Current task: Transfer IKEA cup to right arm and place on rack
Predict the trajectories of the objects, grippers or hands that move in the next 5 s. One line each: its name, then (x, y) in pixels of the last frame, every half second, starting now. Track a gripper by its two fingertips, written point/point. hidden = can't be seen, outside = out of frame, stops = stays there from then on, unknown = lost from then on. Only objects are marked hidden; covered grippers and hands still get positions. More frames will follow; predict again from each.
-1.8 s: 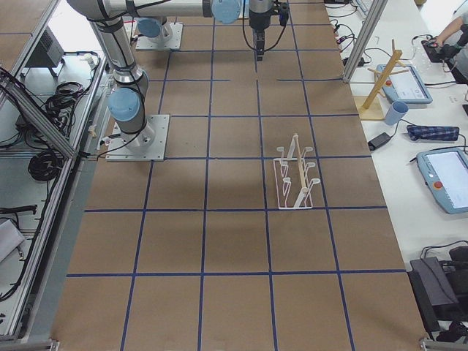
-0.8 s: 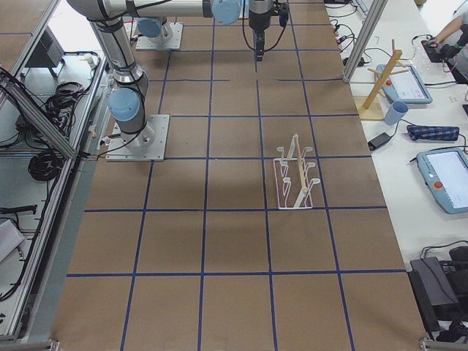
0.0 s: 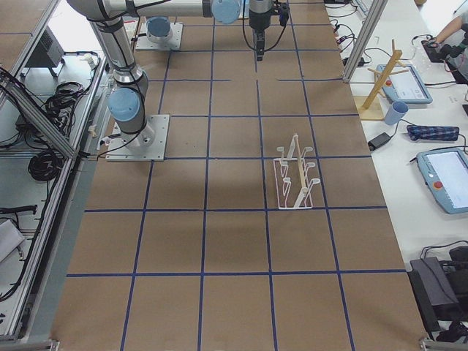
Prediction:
robot's left gripper: outside outside outside outside outside outside outside/(246, 2) (250, 0)/(245, 4) (247, 3)/(246, 4) outside/(246, 0) outside

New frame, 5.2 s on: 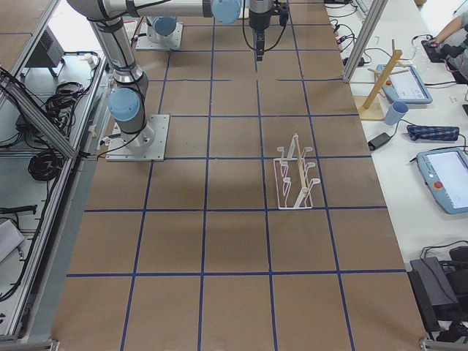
robot's left gripper: outside (271, 7)/(271, 7) (268, 7)/(268, 7) (263, 11)/(263, 11) (260, 11)/(261, 11) (260, 12)/(261, 12) (261, 12)/(262, 12) (260, 12)/(261, 11) (259, 14)/(259, 13) stops
robot's right gripper: (258, 46)/(259, 61) (258, 46)/(259, 61) (259, 46)/(259, 61) (260, 42)/(259, 59) (259, 27)/(255, 50) (270, 5)/(265, 31) outside/(259, 24) (268, 0)/(259, 25) outside/(267, 23) (273, 5)/(266, 28) (270, 6)/(262, 28)

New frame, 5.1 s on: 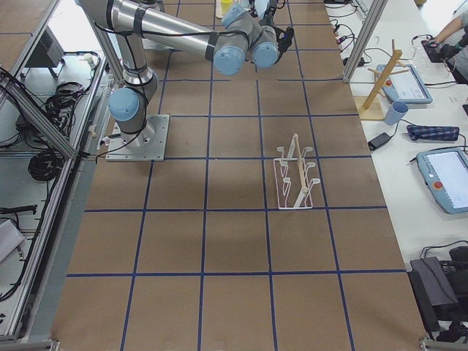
light blue cup: (261, 7) (261, 7) (261, 7) (261, 7) (262, 7) hidden hidden (280, 109) (282, 122) (285, 140) (282, 145)
robot's left gripper: (258, 16)/(259, 16) (258, 17)/(259, 16) (258, 16)/(259, 16) (259, 18)/(259, 16) (253, 21)/(265, 7) (251, 20)/(265, 5) (250, 12)/(264, 1) outside outside outside outside/(245, 2)
robot's right gripper: (270, 6)/(262, 28) (270, 5)/(262, 26) (269, 7)/(264, 22) (270, 7)/(264, 22) (270, 7)/(265, 22) (272, 8)/(267, 24) (265, 40)/(264, 57) (276, 85)/(279, 98) (294, 113)/(297, 124) (290, 128)/(292, 139) (285, 133)/(287, 144)

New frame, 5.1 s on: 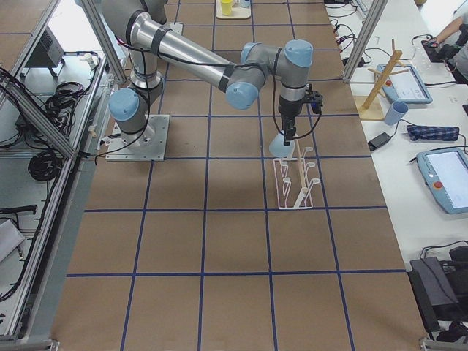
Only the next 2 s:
light blue cup: (282, 146) (280, 149) (279, 153) stops
robot's right gripper: (285, 133)/(287, 145) (288, 134)/(290, 146) (290, 127)/(293, 143) (288, 105)/(292, 121) (275, 57)/(278, 72)

